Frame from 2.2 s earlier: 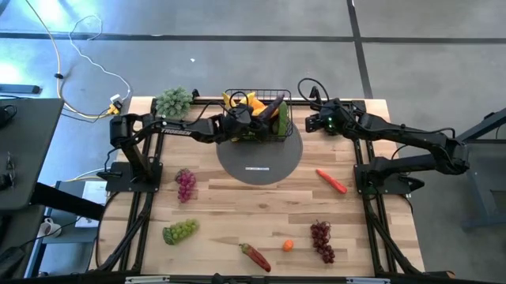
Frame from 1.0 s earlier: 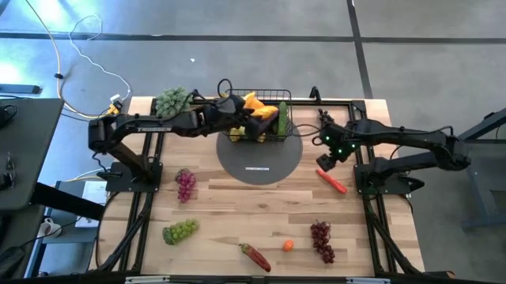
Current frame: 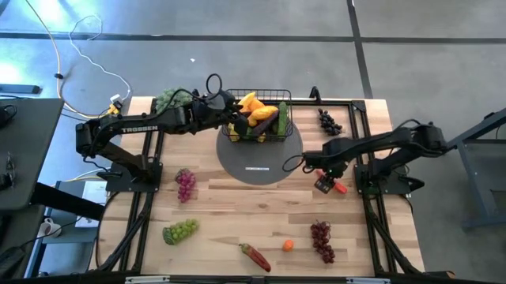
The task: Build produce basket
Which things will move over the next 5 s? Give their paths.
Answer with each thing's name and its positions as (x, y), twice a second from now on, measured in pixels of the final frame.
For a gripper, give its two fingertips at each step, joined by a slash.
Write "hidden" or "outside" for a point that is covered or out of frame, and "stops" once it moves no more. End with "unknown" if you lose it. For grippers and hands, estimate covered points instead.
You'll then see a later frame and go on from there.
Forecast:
orange carrot: (332, 181) (333, 181) (317, 171) (300, 159) (287, 121) (282, 100) (277, 110) (275, 117) (274, 124) stops
robot's left gripper: (243, 107)/(250, 112) (244, 107)/(251, 113) (244, 106)/(250, 113) (244, 106)/(251, 114) (241, 110)/(248, 118) (240, 120)/(246, 128) (239, 120)/(245, 128) (241, 124)/(247, 132) (247, 144)/(251, 153) (249, 170)/(248, 183) (244, 194)/(240, 209)
robot's right gripper: (329, 185)/(335, 176) (336, 189)/(341, 183) (332, 187)/(333, 185) (303, 170)/(304, 169) (285, 133)/(286, 132) (279, 111)/(280, 110) (275, 119)/(277, 118) (273, 120)/(280, 118) (276, 120)/(282, 116) (273, 136)/(279, 132) (271, 153)/(277, 150)

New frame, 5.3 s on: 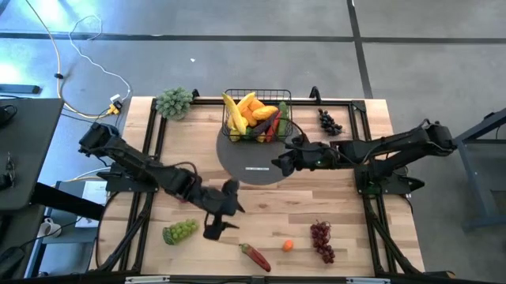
dark red chili pepper: (256, 257) (256, 257) (256, 257) (256, 257) (256, 257) (256, 257) (260, 247) (270, 224) (280, 181) (285, 132) (278, 114)
robot's left gripper: (245, 212)/(240, 226) (250, 231)/(244, 244) (253, 242)/(246, 254) (251, 246)/(243, 258) (252, 246)/(245, 259) (250, 248)/(246, 254) (253, 242)/(252, 246) (262, 220)/(261, 224) (272, 182)/(273, 186) (279, 135)/(281, 138) (268, 113)/(271, 114)
robot's right gripper: (272, 161)/(278, 157) (276, 167)/(283, 163) (277, 167)/(284, 164) (278, 167)/(285, 164) (278, 167)/(286, 164) (279, 168)/(287, 165) (282, 166)/(290, 163) (283, 151)/(291, 148) (292, 128)/(300, 125) (298, 119)/(307, 115) (303, 119)/(312, 115)

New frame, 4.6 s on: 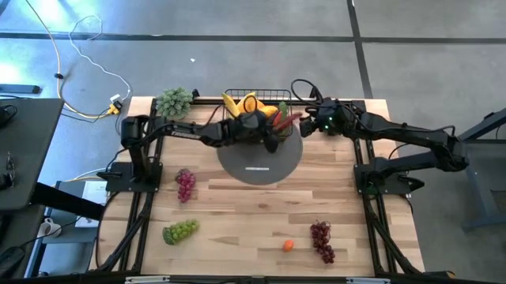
dark red chili pepper: (285, 122) (277, 113) (272, 110) (272, 112) (272, 118) stops
robot's left gripper: (278, 128)/(280, 131) (268, 113)/(271, 113) (266, 117)/(269, 117) (265, 117)/(271, 118) (267, 115)/(273, 118) (266, 113)/(271, 118) (252, 142)/(255, 150) (241, 173)/(242, 183) (238, 181)/(240, 191) (230, 184)/(234, 191) (228, 189)/(233, 196)
robot's right gripper: (300, 118)/(309, 115) (303, 119)/(313, 115) (303, 119)/(313, 115) (304, 120)/(313, 116) (301, 127)/(310, 123) (294, 155)/(300, 149) (295, 177)/(300, 171) (293, 201)/(298, 193) (288, 231)/(289, 218) (293, 252)/(287, 237) (290, 254)/(283, 239)

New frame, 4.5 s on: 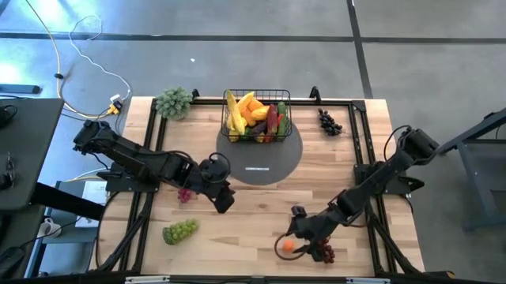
small orange fruit: (288, 245) (288, 245) (288, 245) (288, 245) (280, 244) (259, 222) (247, 184) (245, 145) (248, 119) (250, 120) (252, 121)
robot's left gripper: (230, 184)/(234, 191) (228, 189)/(233, 196) (228, 190)/(233, 196) (228, 189)/(233, 196) (222, 185)/(226, 192) (212, 168)/(216, 176) (201, 161)/(205, 169) (196, 158)/(200, 166) (194, 155)/(200, 161) (193, 159)/(199, 164) (192, 159)/(200, 164)
robot's right gripper: (293, 252)/(287, 237) (290, 254)/(283, 239) (290, 253)/(284, 239) (289, 249)/(286, 242) (284, 246)/(283, 242) (259, 227)/(259, 223) (240, 187)/(242, 183) (240, 143)/(242, 139) (248, 121)/(250, 118) (250, 124)/(252, 120) (250, 124)/(254, 115)

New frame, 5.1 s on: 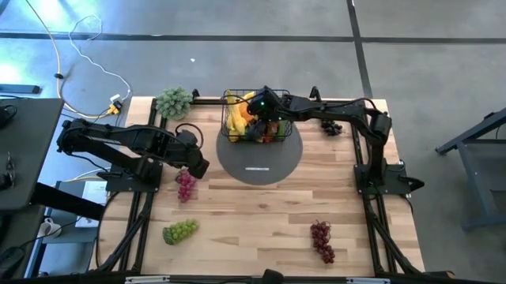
pink-purple grape bunch: (185, 185) (185, 185) (185, 185) (185, 185) (184, 186) (182, 187) (185, 185) (197, 177) (215, 150) (223, 123) (224, 103)
robot's left gripper: (191, 159)/(200, 164) (186, 170)/(197, 173) (178, 179)/(190, 180) (176, 183)/(188, 182) (174, 187)/(187, 185) (176, 188)/(187, 187) (183, 185)/(185, 185) (198, 175)/(199, 175) (215, 150)/(216, 150) (228, 123)/(229, 123) (228, 102)/(229, 102)
robot's right gripper: (249, 122)/(253, 112) (248, 111)/(253, 102) (248, 110)/(254, 101) (249, 110)/(254, 101) (248, 110)/(254, 101) (249, 110)/(254, 101) (251, 108)/(256, 99) (257, 103)/(263, 94) (262, 93)/(269, 85) stops

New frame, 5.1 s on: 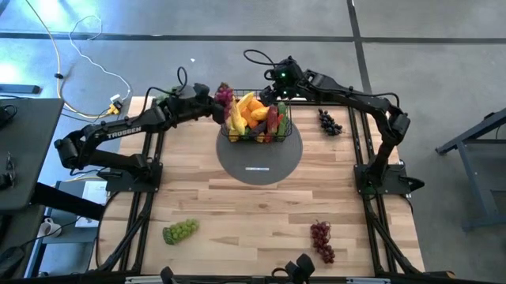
pink-purple grape bunch: (224, 99) (230, 106) (233, 110) (234, 110) (235, 110) (243, 117) (247, 119) stops
yellow banana: (235, 112) (235, 112) (236, 113) (236, 113) (236, 113) (240, 114) (245, 113) stops
robot's left gripper: (228, 101)/(228, 101) (232, 108)/(233, 109) (232, 113)/(234, 114) (230, 112)/(236, 114) (229, 110)/(236, 113) (230, 112)/(236, 116) (227, 103)/(233, 108) (223, 95)/(229, 101) (223, 96)/(229, 103) (223, 98)/(229, 105) (223, 106)/(229, 112)
robot's right gripper: (263, 92)/(272, 87) (262, 93)/(271, 88) (263, 93)/(272, 88) (266, 96)/(275, 91) (270, 94)/(279, 89) (271, 93)/(280, 88) (275, 109)/(284, 103) (274, 130)/(283, 124) (280, 156)/(289, 149) (292, 187)/(300, 178) (305, 210)/(315, 198)

